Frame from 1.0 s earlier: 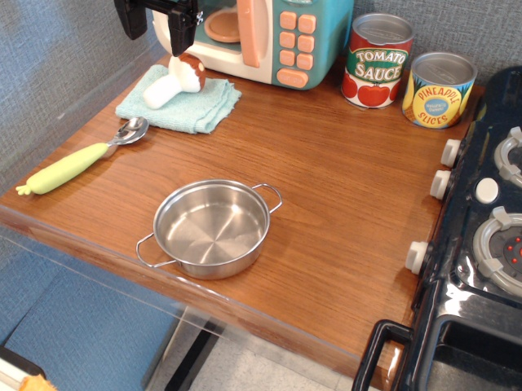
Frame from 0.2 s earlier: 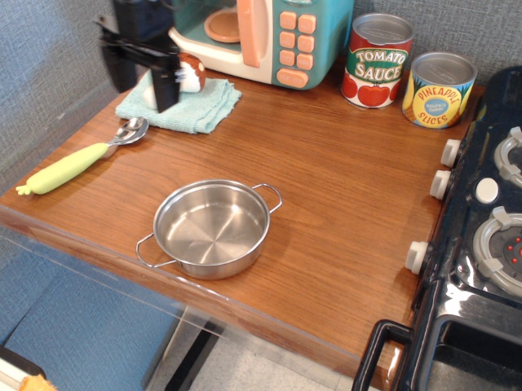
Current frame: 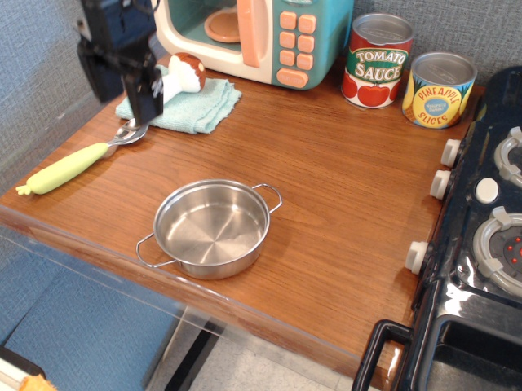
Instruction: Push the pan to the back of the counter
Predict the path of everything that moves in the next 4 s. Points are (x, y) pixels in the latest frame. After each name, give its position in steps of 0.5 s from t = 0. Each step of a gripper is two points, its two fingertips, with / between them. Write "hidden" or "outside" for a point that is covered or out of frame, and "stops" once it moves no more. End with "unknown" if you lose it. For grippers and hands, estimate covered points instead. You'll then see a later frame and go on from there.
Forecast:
small steel pan with two handles: (212, 229) (211, 229) (203, 228) (192, 231) (192, 233) (250, 186) (308, 139) (335, 150) (355, 158)
black robot gripper: (110, 99)/(145, 122) (119, 161)/(150, 193) (133, 195)/(165, 231) (141, 207)/(155, 219) (149, 204)/(158, 212) (210, 154)/(219, 160) (272, 103)/(280, 108) (295, 118)/(304, 122) (308, 133)/(316, 136)

